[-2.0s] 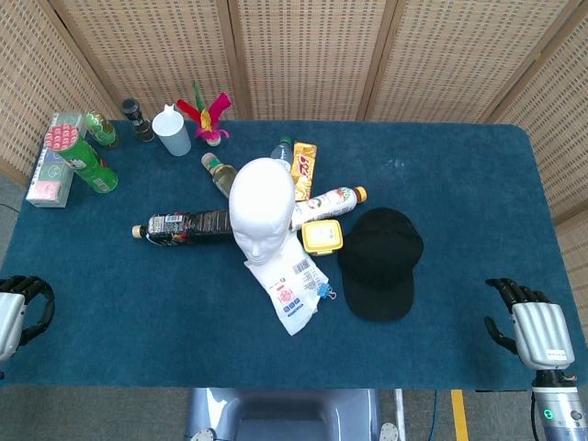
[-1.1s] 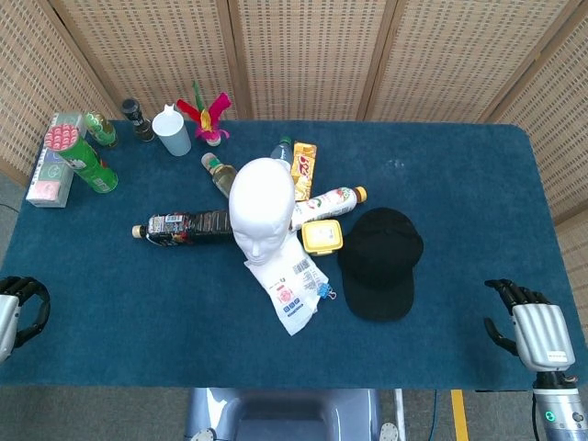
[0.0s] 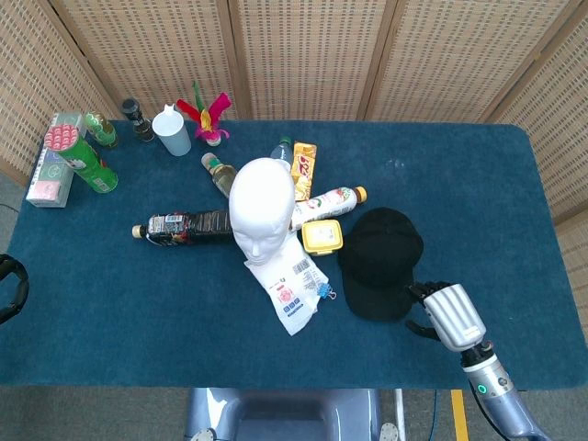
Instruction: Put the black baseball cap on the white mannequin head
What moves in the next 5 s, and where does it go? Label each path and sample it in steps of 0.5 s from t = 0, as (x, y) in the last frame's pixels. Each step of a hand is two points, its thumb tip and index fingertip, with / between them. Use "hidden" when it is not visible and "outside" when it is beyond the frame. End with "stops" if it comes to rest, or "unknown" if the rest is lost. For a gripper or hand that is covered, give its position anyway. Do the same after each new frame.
black baseball cap: (380, 262) (380, 262) (380, 262) (380, 262) (381, 261) (383, 242) (381, 222) (384, 210) (392, 204) (391, 204) (384, 198)
left robot hand: (23, 280)/(26, 276) (16, 279)/(18, 275) (13, 282)/(16, 277) (8, 284)/(11, 280) (6, 286)/(9, 281) (6, 287)/(8, 282) (5, 286)/(7, 281) (1, 290)/(2, 286) outside (0, 290)/(2, 285) (4, 288)/(6, 283)
right robot hand: (408, 322)/(407, 289) (390, 322)/(386, 294) (382, 321)/(376, 299) (378, 313)/(372, 295) (377, 308)/(371, 291) (385, 288)/(380, 275) (391, 252)/(388, 237) (391, 236)/(388, 223) (399, 228)/(397, 215) (406, 226)/(404, 210) (409, 221)/(410, 202)

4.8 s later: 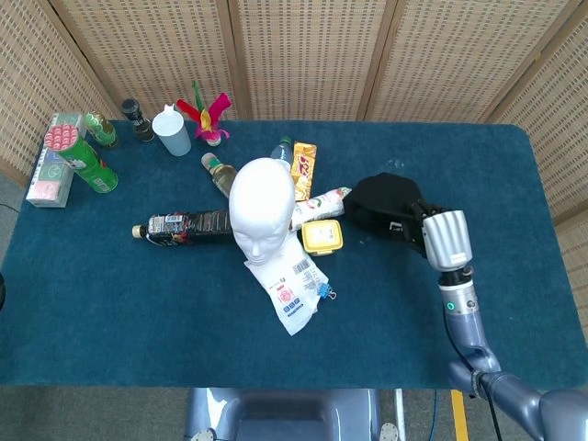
black baseball cap: (386, 205) (380, 188) (370, 170) (343, 158) (327, 147) (317, 136) (305, 138) (299, 138) (309, 131) (293, 136) (273, 159)
left robot hand: (1, 288)/(3, 283) (9, 288)/(11, 283) (17, 288)/(20, 283) (12, 292)/(15, 287) (5, 297)/(8, 292) (3, 300)/(5, 295) (2, 302)/(4, 298) (0, 306)/(2, 302) (2, 305)/(4, 301) (6, 302)/(8, 298) (6, 302)/(8, 298)
right robot hand: (409, 225)/(410, 206) (408, 215)/(409, 195) (403, 203)/(404, 183) (377, 192)/(377, 172) (358, 179)/(356, 158) (345, 166)/(343, 145) (325, 169)/(320, 150) (314, 166)/(309, 148) (325, 156)/(320, 137) (309, 168)/(303, 151) (291, 198)/(282, 185)

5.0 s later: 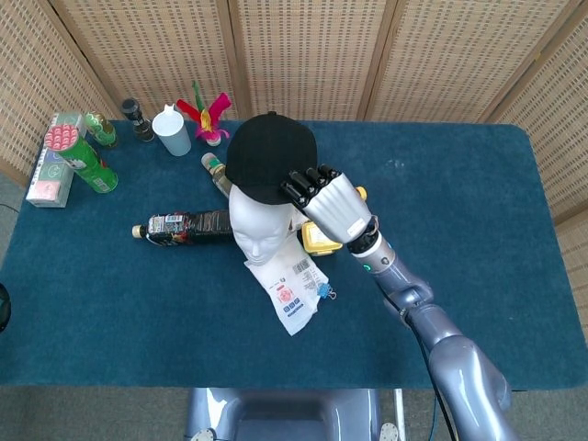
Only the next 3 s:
black baseball cap: (273, 159) (266, 186) (265, 199) (264, 209) stops
right robot hand: (291, 198)/(282, 185) (281, 229)/(271, 220) (279, 238)/(268, 230) (277, 247)/(266, 238) (275, 250)/(260, 237) (284, 252)/(261, 231) (323, 250)/(305, 228)

